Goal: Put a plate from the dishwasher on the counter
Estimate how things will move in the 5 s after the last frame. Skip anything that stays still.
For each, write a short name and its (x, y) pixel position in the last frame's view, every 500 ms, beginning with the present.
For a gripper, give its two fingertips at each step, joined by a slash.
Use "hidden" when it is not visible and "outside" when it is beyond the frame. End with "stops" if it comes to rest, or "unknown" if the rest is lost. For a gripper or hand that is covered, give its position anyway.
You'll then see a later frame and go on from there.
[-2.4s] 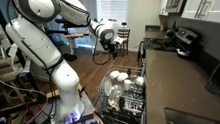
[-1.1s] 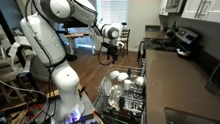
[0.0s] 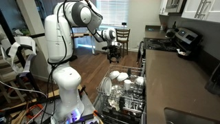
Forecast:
gripper: (118, 63)/(111, 63) (120, 64)/(113, 65) (121, 66)/(114, 67) (119, 70)/(112, 70) (116, 75)/(110, 73) (114, 77)/(108, 75) (112, 78)/(106, 76) (111, 80)/(105, 78) stops

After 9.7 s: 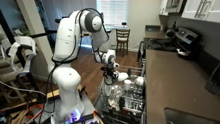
white plate: (108, 86) (108, 86) (108, 85) (109, 84) (109, 82) (111, 79) (114, 76) (118, 74) (121, 72) (124, 69) (127, 65)
gripper: (113, 82)/(107, 80) (111, 84)/(108, 83) (110, 83)/(109, 83) (110, 80)/(109, 80) (109, 77)/(108, 77) (111, 74)/(110, 73) (113, 71)/(112, 71) (117, 69)/(116, 69) (120, 67)/(119, 68) (122, 64)/(121, 64) (123, 61)/(123, 62)

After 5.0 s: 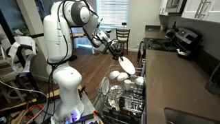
white plate: (127, 65) (126, 67) (127, 68) (128, 67) (130, 65) (133, 63) (134, 63) (136, 65) (141, 63) (144, 62) (146, 63)
gripper: (123, 61)/(123, 62) (123, 62)/(122, 63) (124, 63)/(123, 64) (124, 63)/(123, 64) (126, 60)/(125, 62) (129, 58)/(128, 60) (129, 59)/(128, 60) (131, 61)/(130, 63) (135, 60)/(135, 61) (138, 59)/(137, 60) (141, 60)/(140, 62)

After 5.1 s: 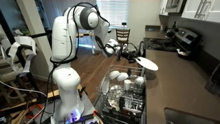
white plate: (147, 64) (148, 65) (147, 67) (149, 68) (151, 69) (152, 69) (152, 70) (153, 71) (154, 71) (155, 72) (155, 73)
gripper: (141, 61)/(140, 62) (142, 61)/(141, 63) (142, 64)/(141, 65) (144, 64)/(143, 65) (146, 65)/(145, 66) (147, 66)/(146, 67) (147, 67)/(146, 68) (147, 67)/(146, 68) (148, 68)/(148, 69) (150, 68)/(149, 71) (151, 67)/(149, 70)

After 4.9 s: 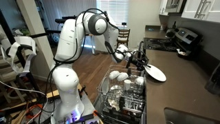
white plate: (155, 73) (155, 72) (154, 73) (152, 72) stops
gripper: (151, 67)/(149, 70) (150, 68)/(149, 70) (150, 65)/(147, 71) (149, 63)/(145, 70) (149, 65)/(147, 69) (149, 63)/(145, 70) (148, 64)/(144, 70) (147, 64)/(143, 70) (147, 64)/(143, 70) (148, 66)/(146, 70) (149, 65)/(145, 71)

